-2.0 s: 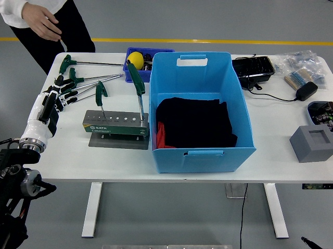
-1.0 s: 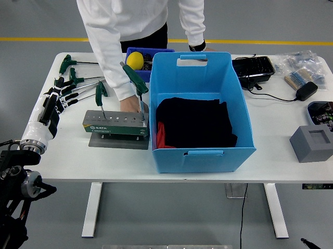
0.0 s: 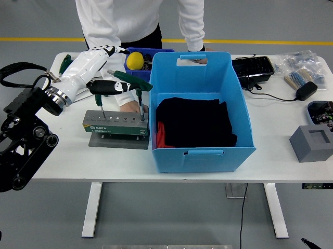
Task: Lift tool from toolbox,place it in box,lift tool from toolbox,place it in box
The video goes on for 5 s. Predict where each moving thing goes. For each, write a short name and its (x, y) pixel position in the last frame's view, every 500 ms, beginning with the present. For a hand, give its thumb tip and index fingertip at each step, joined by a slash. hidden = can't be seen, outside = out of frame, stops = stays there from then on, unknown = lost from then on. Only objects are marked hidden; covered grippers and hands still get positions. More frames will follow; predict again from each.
large green T-handle hex key: (136, 92) (136, 92) (136, 92) (136, 93) (136, 93) (137, 91) (138, 87) (138, 80) (139, 70) (149, 48) (198, 85)
left robot hand: (139, 86)/(130, 52) (147, 104)/(147, 68) (145, 103)/(142, 72) (147, 105)/(143, 76) (149, 105)/(143, 77) (151, 102)/(143, 74) (155, 94)/(142, 68) (153, 79)/(142, 56) (155, 62)/(142, 40) (164, 39)/(151, 16) (215, 78)/(205, 53)
right robot hand: (302, 239)/(317, 248) (302, 238)/(316, 248) (303, 237)/(309, 248) (303, 237)/(308, 248) (303, 238)/(314, 248) (303, 239)/(317, 248) stops

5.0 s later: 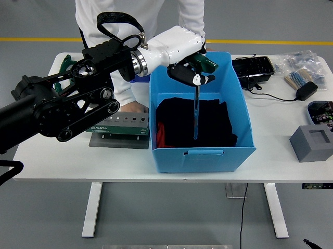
large green T-handle hex key: (198, 85) (209, 113) (204, 129) (160, 145) (155, 129) (157, 129) (189, 123) (203, 129) stops
small green T-handle hex key: (100, 101) (100, 101) (100, 101) (100, 101) (100, 101) (100, 101) (100, 101) (100, 101) (100, 101) (101, 101) (111, 86)
left robot hand: (215, 78)/(205, 53) (223, 107)/(217, 85) (234, 102)/(232, 82) (229, 90)/(227, 67) (186, 72)/(182, 49) (101, 66)/(94, 60) (70, 83)/(72, 85) (79, 90)/(90, 102) (88, 86)/(98, 102) (95, 82)/(111, 97) (100, 62)/(121, 78)
right robot hand: (304, 240)/(317, 248) (305, 236)/(315, 248) (306, 233)/(311, 245) (307, 233)/(312, 246) (307, 237)/(314, 248) (306, 240)/(318, 248) (303, 242)/(318, 248) (303, 240)/(317, 248) stops
human hand on the left: (147, 110)/(140, 118) (147, 110)/(140, 118) (147, 110)/(140, 118) (147, 110)/(140, 118) (147, 110)/(140, 118) (147, 110)/(140, 118) (147, 110)/(140, 118) (133, 111)/(122, 113) (129, 111)/(114, 112) (118, 93)/(107, 98) (102, 57)/(97, 64)
human hand on the right: (195, 61)/(205, 64) (195, 61)/(205, 64) (195, 61)/(205, 64) (195, 61)/(205, 63) (193, 72)/(203, 74) (179, 131)/(186, 137) (192, 116)/(200, 121) (195, 114)/(205, 122) (221, 53)/(225, 56) (201, 35)/(205, 39) (175, 18)/(180, 21)

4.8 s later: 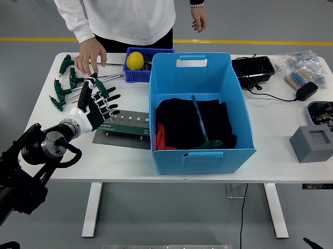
small green T-handle hex key: (105, 95) (119, 71) (163, 68) (178, 86) (188, 110) (190, 134) (189, 142) stops
left robot hand: (96, 73)/(115, 88) (107, 44)/(130, 62) (165, 34)/(184, 59) (195, 66)/(196, 85) (205, 98)/(193, 97) (205, 111)/(191, 97) (166, 77)/(164, 74) (85, 47)/(102, 56) (37, 65)/(59, 72) (56, 79)/(73, 86) (55, 76)/(70, 81)
human hand on the left: (104, 66)/(96, 73) (100, 44)/(98, 50) (87, 31)/(88, 37) outside outside outside outside outside outside outside outside
human hand on the right: (194, 27)/(198, 32) (147, 4)/(151, 6) outside outside outside outside outside outside outside outside outside

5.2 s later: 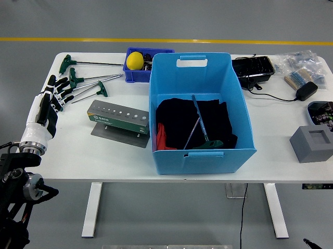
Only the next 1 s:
left robot hand: (53, 75)/(67, 79) (50, 73)/(60, 74) (50, 74)/(58, 73)

